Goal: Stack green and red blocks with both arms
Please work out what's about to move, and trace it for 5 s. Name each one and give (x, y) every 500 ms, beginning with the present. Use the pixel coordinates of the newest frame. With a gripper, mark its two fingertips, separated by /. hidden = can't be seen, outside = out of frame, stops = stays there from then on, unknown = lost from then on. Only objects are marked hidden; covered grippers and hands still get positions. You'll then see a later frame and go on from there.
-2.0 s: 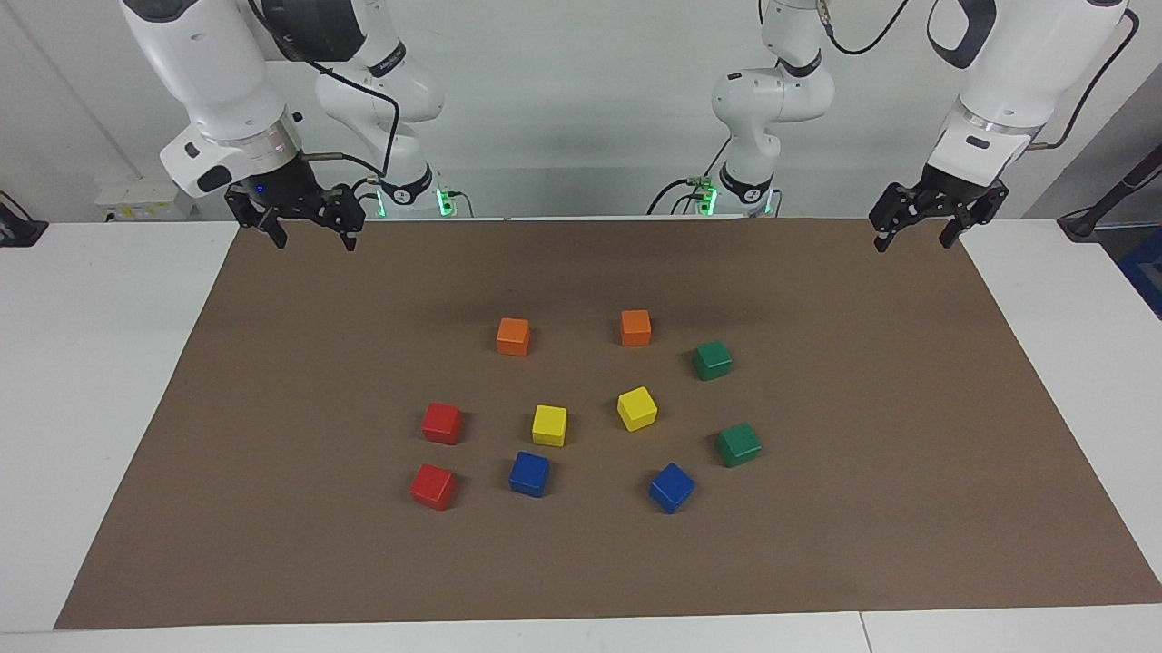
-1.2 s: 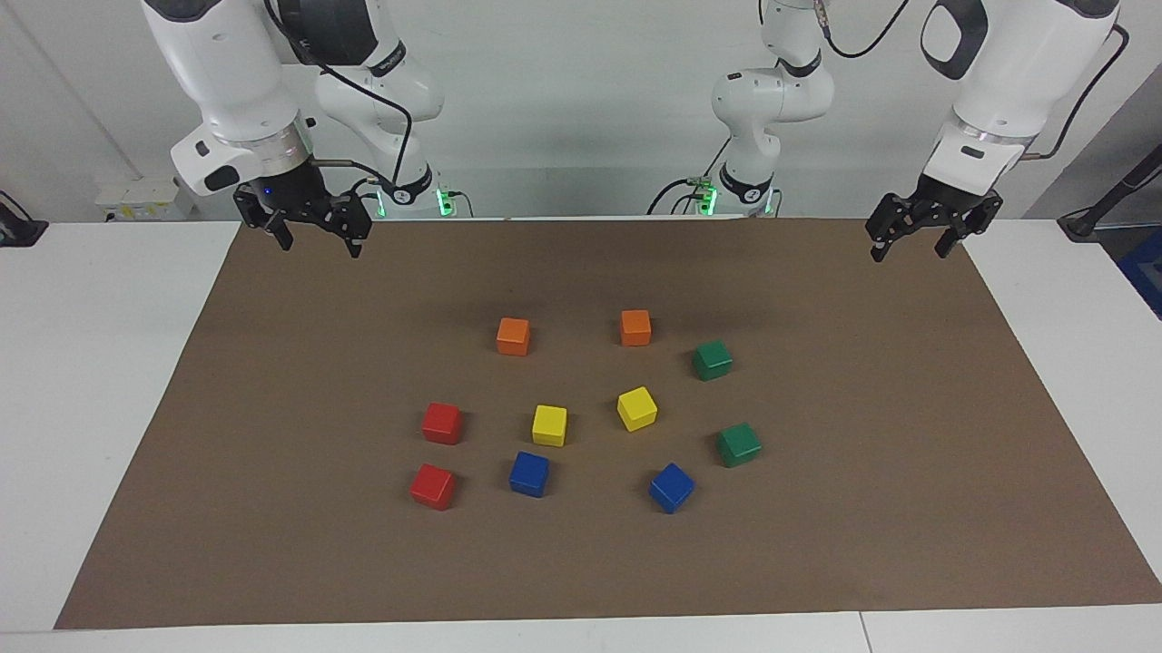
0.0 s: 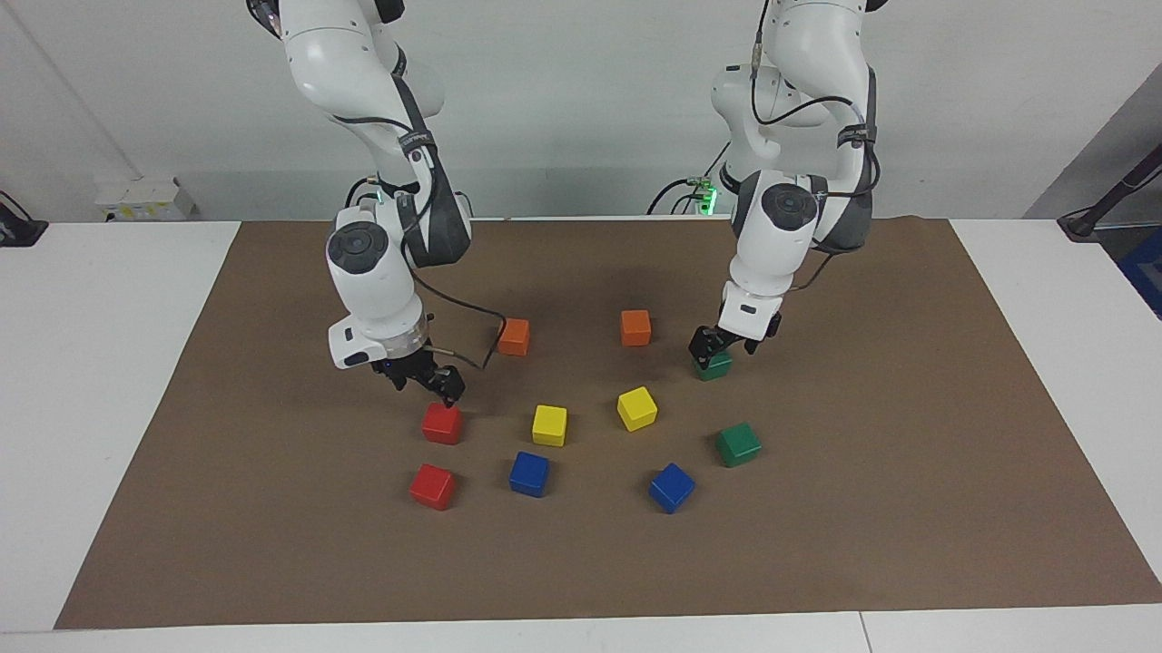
red block: (441, 423) (441, 423) (441, 424) (439, 426) (400, 424) (336, 418) stops
green block: (712, 359) (712, 361) (779, 362) (852, 376) (881, 400) (871, 406) stops
green block: (737, 444) (737, 444) (737, 444) (737, 444) (737, 444) (737, 444) (737, 445) (738, 446) (769, 427) (826, 391) (901, 378)
robot's left gripper: (704, 367)/(746, 353) (690, 369)/(731, 356) (715, 363)/(740, 355) (866, 374)/(893, 369) (857, 406)/(884, 401) (854, 410)/(901, 404) (751, 452)/(795, 430) (729, 475)/(772, 452) (718, 455)/(750, 439) (803, 395)/(832, 387) (888, 374)/(917, 372)
robot's right gripper: (404, 389)/(448, 405) (422, 403)/(466, 418) (425, 414)/(468, 427) (433, 423)/(460, 432) (406, 420)/(433, 426) (316, 417)/(346, 420) (317, 417)/(352, 419) (326, 394)/(384, 399) (391, 436)/(445, 449) (407, 472)/(460, 484) (406, 489)/(459, 501)

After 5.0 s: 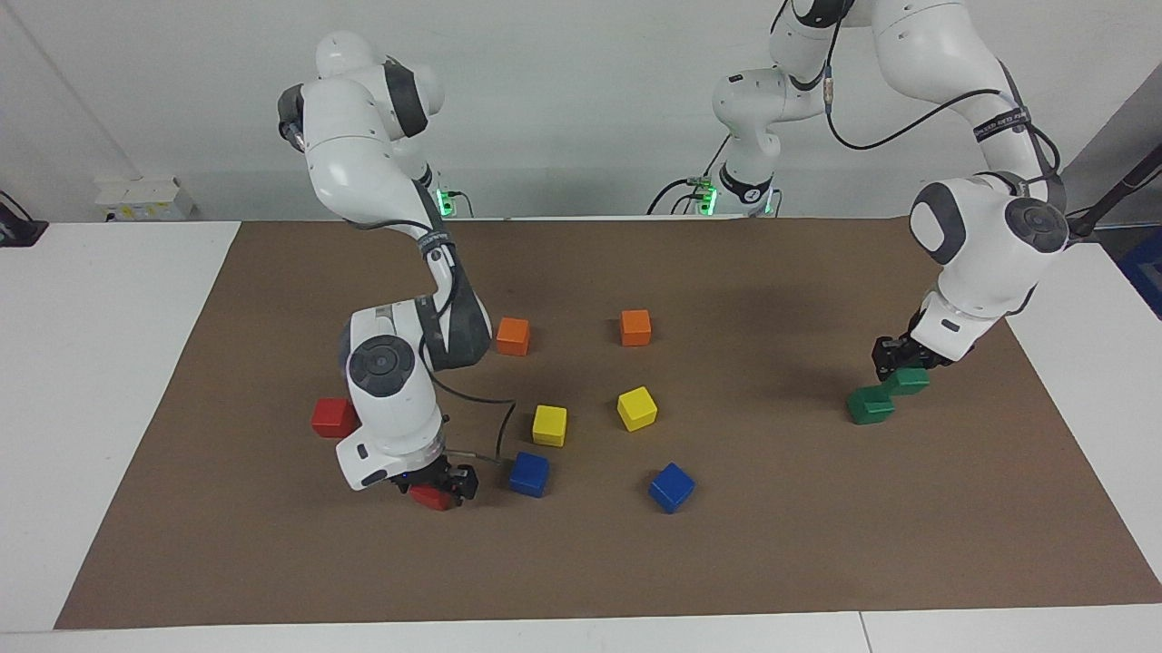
red block: (432, 490) (430, 490) (389, 462) (311, 405) (321, 408) stops
robot's left gripper: (885, 376)/(915, 374) (873, 389)/(901, 387) (868, 392)/(895, 390) (869, 392)/(896, 390) (870, 393)/(897, 390) (865, 392)/(907, 388) (871, 374)/(920, 370) (902, 262)/(959, 259) (905, 234)/(963, 232) (905, 218)/(964, 216) (889, 243)/(947, 243)
robot's right gripper: (406, 489)/(458, 501) (416, 495)/(446, 502) (372, 466)/(405, 471) (299, 413)/(332, 415) (311, 418)/(343, 416) (310, 418)/(343, 417) (310, 417)/(341, 416) (305, 416)/(347, 414) (293, 403)/(349, 401) (269, 299)/(333, 297) (273, 253)/(337, 251)

